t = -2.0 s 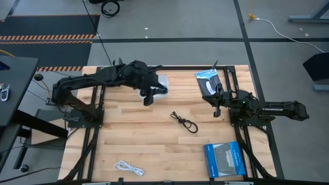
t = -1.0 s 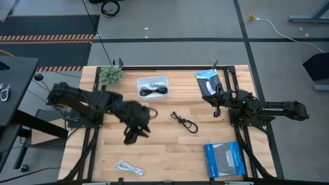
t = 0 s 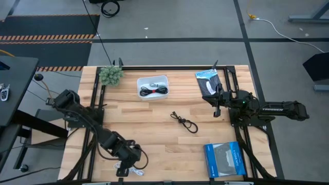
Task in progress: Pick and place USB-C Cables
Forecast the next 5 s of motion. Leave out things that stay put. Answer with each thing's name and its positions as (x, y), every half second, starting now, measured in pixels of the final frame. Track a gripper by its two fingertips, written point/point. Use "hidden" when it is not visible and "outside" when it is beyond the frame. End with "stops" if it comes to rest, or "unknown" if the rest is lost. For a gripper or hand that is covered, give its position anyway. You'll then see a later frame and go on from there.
white coiled USB-C cable: (129, 168) (129, 168) (129, 168) (129, 168) (131, 168) (137, 162) (148, 146) (160, 130) (167, 106) (168, 79) (166, 73)
robot's left gripper: (134, 163)/(133, 167) (128, 161)/(127, 166) (132, 165)/(130, 173) (131, 164)/(129, 171) (130, 167)/(129, 168) (132, 171)/(132, 172) (141, 162)/(140, 163) (159, 141)/(159, 142) (168, 107)/(168, 108) (166, 75)/(167, 77) (167, 72)/(167, 73)

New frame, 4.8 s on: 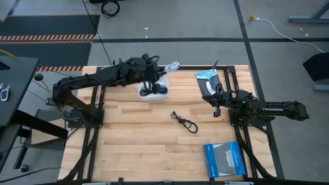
white coiled USB-C cable: (167, 70) (166, 79) (156, 81) (153, 83) (151, 86) (151, 88) stops
robot's left gripper: (166, 70)/(166, 71) (166, 78)/(166, 80) (155, 82)/(155, 83) (152, 85)/(153, 86) (149, 88)/(150, 89) (152, 86)/(154, 91) (163, 96)/(164, 101) (172, 107)/(173, 114) (179, 112)/(178, 120) (176, 115)/(174, 122) (174, 117)/(173, 117)

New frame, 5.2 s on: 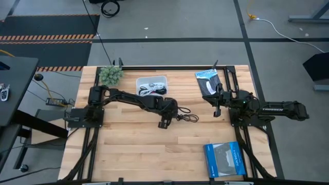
black coiled USB-C cable: (185, 118) (183, 110) (182, 99) (179, 82) (180, 65) (179, 60) (172, 66) (161, 77) (154, 84) stops
robot's left gripper: (173, 116)/(173, 116) (170, 112)/(170, 112) (167, 101)/(167, 102) (165, 89)/(165, 90) (167, 74)/(167, 75) (168, 70)/(168, 71) (156, 76)/(156, 77) (149, 83)/(150, 84) (143, 89)/(143, 89) (143, 88)/(143, 88) (144, 86)/(144, 86)

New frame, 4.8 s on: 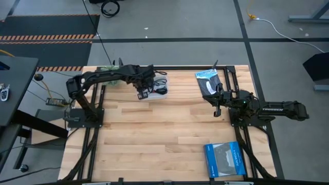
robot's left gripper: (144, 86)/(144, 87) (145, 87)/(145, 88) (146, 89)/(146, 90) (146, 89)/(146, 90) (144, 89)/(145, 92) (150, 80)/(152, 84) (157, 81)/(158, 83) (154, 82)/(154, 82) (155, 77)/(155, 78) (158, 77)/(158, 77) (145, 69)/(145, 69)

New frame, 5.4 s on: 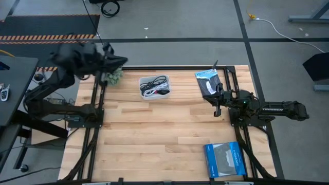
robot's left gripper: (128, 59)/(128, 59) (92, 45)/(92, 45) (99, 60)/(99, 60) (99, 70)/(99, 70) (108, 78)/(108, 78) (116, 83)/(116, 83) (121, 86)/(121, 86) (124, 91)/(124, 91) (125, 95)/(125, 95) (126, 97)/(126, 97) (127, 98)/(127, 98)

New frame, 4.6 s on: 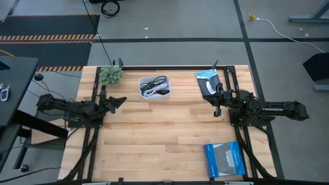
robot's left gripper: (127, 98)/(127, 98) (128, 100)/(128, 100) (129, 106)/(129, 106) stops

